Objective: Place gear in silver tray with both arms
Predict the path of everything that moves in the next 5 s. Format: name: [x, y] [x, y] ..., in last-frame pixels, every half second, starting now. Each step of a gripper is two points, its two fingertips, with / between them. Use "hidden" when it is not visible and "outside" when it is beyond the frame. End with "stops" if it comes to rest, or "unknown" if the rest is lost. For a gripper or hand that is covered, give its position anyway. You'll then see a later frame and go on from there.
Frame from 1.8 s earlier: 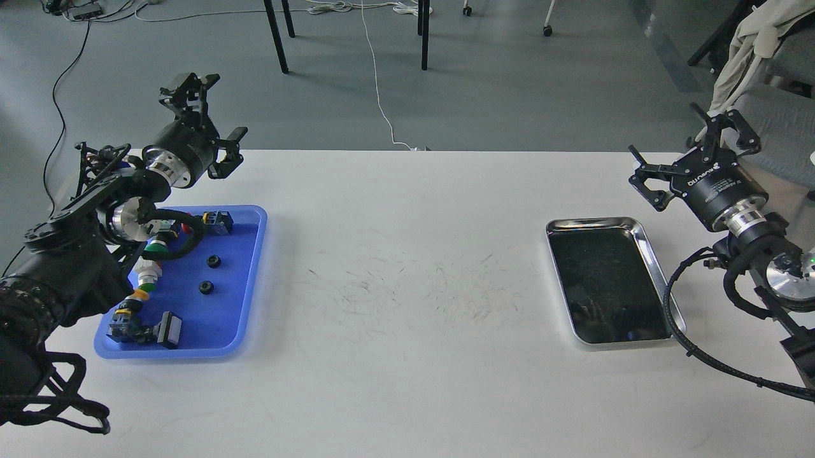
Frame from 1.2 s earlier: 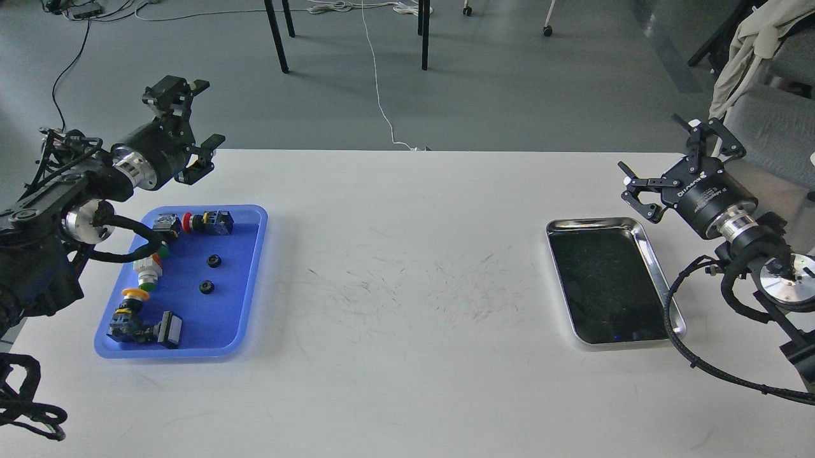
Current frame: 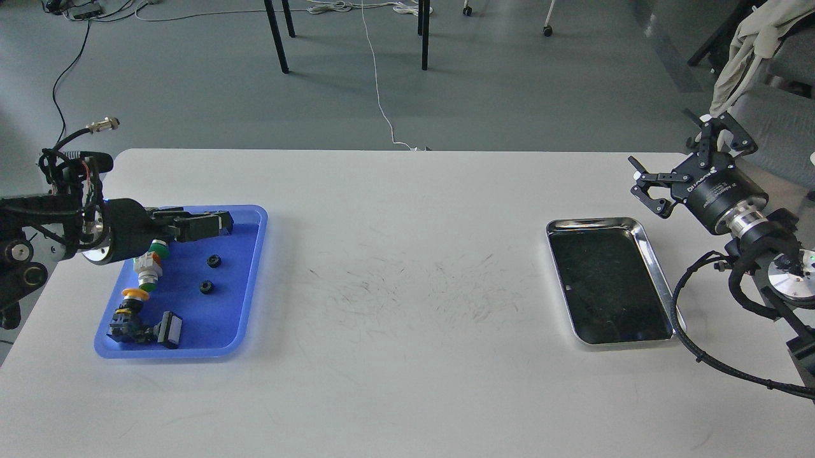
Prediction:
small black gear: [214, 261] hidden hidden [214, 261] [214, 261] [215, 262] [351, 225] [447, 252] [483, 282] hidden hidden
robot's left gripper: [225, 216]/[182, 213] [244, 243]/[202, 231] [235, 258]/[195, 246] [225, 267]/[191, 257] [216, 269]/[203, 265] [213, 268]/[208, 267] [305, 199]/[301, 196] [519, 273]/[515, 269] [484, 282]/[479, 279] [496, 315]/[482, 306] [509, 308]/[468, 286]
robot's right gripper: [685, 112]/[634, 155] [695, 124]/[644, 164] [687, 135]/[638, 174] [685, 136]/[636, 175] [684, 136]/[635, 175] [684, 136]/[635, 175] [688, 131]/[639, 170] [696, 130]/[647, 169] [702, 131]/[652, 171] [703, 133]/[654, 173] [695, 139]/[647, 179]

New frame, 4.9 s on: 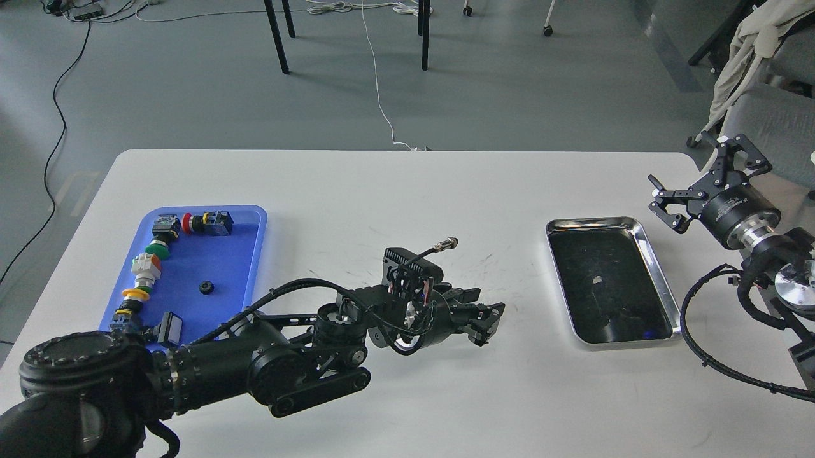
small black gear: hidden [478, 317] [479, 317] [480, 317] [483, 328] [485, 336] [485, 336] [484, 335] [481, 320] [611, 241] [611, 249]
robot's left gripper: [506, 311]/[473, 293] [492, 187]/[450, 195] [277, 56]/[277, 108] [233, 69]/[242, 121] [237, 70]/[246, 122] [239, 70]/[247, 122] [238, 69]/[247, 121] [239, 68]/[248, 120] [238, 68]/[247, 120] [250, 68]/[258, 120] [256, 63]/[264, 115]
robot's right gripper: [700, 136]/[652, 176] [625, 97]/[587, 147] [440, 149]/[468, 187] [422, 284]/[469, 278] [431, 327]/[479, 323] [461, 329]/[509, 318] [465, 342]/[506, 331] [480, 342]/[498, 335] [484, 324]/[485, 324] [622, 241]/[623, 241] [618, 256]/[620, 257]

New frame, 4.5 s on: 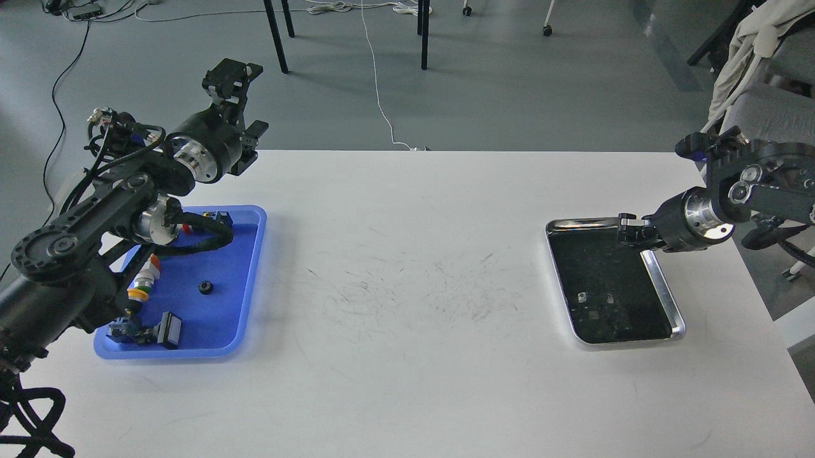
small black gear: [624, 234] [610, 251] [603, 257] stops
small black gear: [206, 288] [206, 288] [206, 288] [206, 288] [206, 288] hidden [206, 288] [206, 288] [208, 286] [252, 223] [399, 219]
robot's left gripper: [254, 69]/[262, 121] [256, 62]/[264, 114] [255, 60]/[263, 113] [254, 61]/[263, 114] [217, 107]/[212, 155] [218, 247]/[176, 238] [229, 293]/[189, 278] [228, 294]/[193, 282] [217, 290]/[211, 287] [218, 251]/[216, 250] [417, 221]/[415, 220]
robot's right gripper: [625, 244]/[626, 245] [614, 258]/[617, 258] [585, 258]/[626, 270] [593, 130]/[628, 161] [723, 38]/[663, 85] [693, 132]/[637, 166] [692, 143]/[638, 177] [687, 140]/[633, 176] [686, 139]/[632, 175] [685, 134]/[631, 170] [706, 123]/[653, 164]

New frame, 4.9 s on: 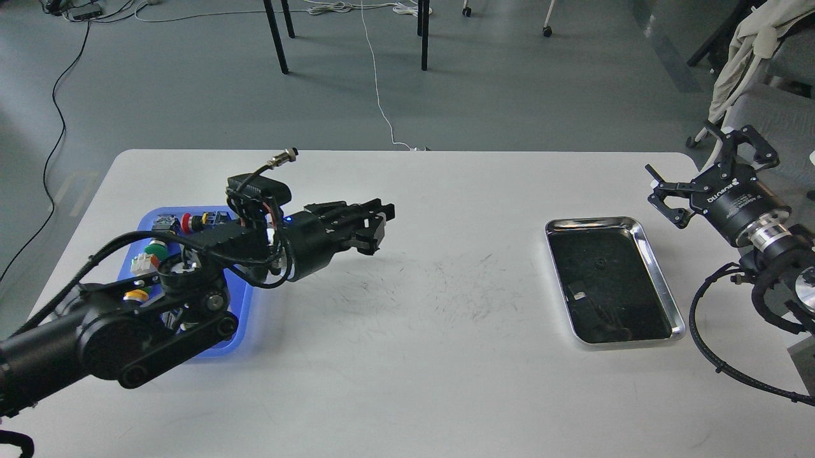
small black gear: [387, 211] [455, 257] [490, 291] hidden [490, 293] [490, 293] [490, 293] [490, 293] [490, 293] [490, 293] [494, 284]
robot's left gripper: [376, 203]/[373, 202] [471, 257]/[468, 255] [503, 303]/[492, 297] [503, 299]/[483, 290] [507, 287]/[466, 276] [387, 104]/[370, 145] [276, 54]/[285, 108] [263, 41]/[274, 97] [266, 38]/[274, 94] stops
robot's right gripper: [704, 123]/[650, 163] [704, 125]/[652, 167] [704, 126]/[652, 167] [694, 131]/[645, 173] [684, 120]/[635, 164] [571, 106]/[566, 164] [473, 258]/[522, 253] [475, 284]/[520, 271] [476, 301]/[513, 288] [482, 293]/[503, 284] [484, 295]/[499, 288]

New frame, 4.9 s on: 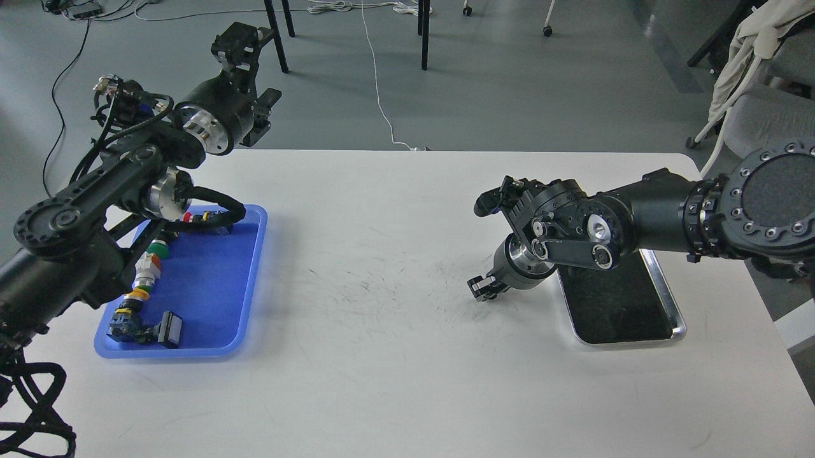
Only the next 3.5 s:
small black gear: [489, 294] [520, 238] [563, 211] [631, 285] [606, 288] stops
robot's left gripper: [264, 33]/[273, 89] [263, 33]/[273, 89] [268, 35]/[277, 90] [282, 35]/[289, 91] [281, 36]/[289, 91] [279, 34]/[287, 89] [262, 45]/[272, 99] [226, 87]/[250, 136]
robot's right gripper: [483, 295]/[501, 287] [484, 291]/[485, 290] [600, 228]/[601, 228] [632, 289]/[633, 289] [599, 293]/[614, 292] [577, 253]/[623, 255] [670, 18]/[635, 77] [631, 100]/[580, 143]

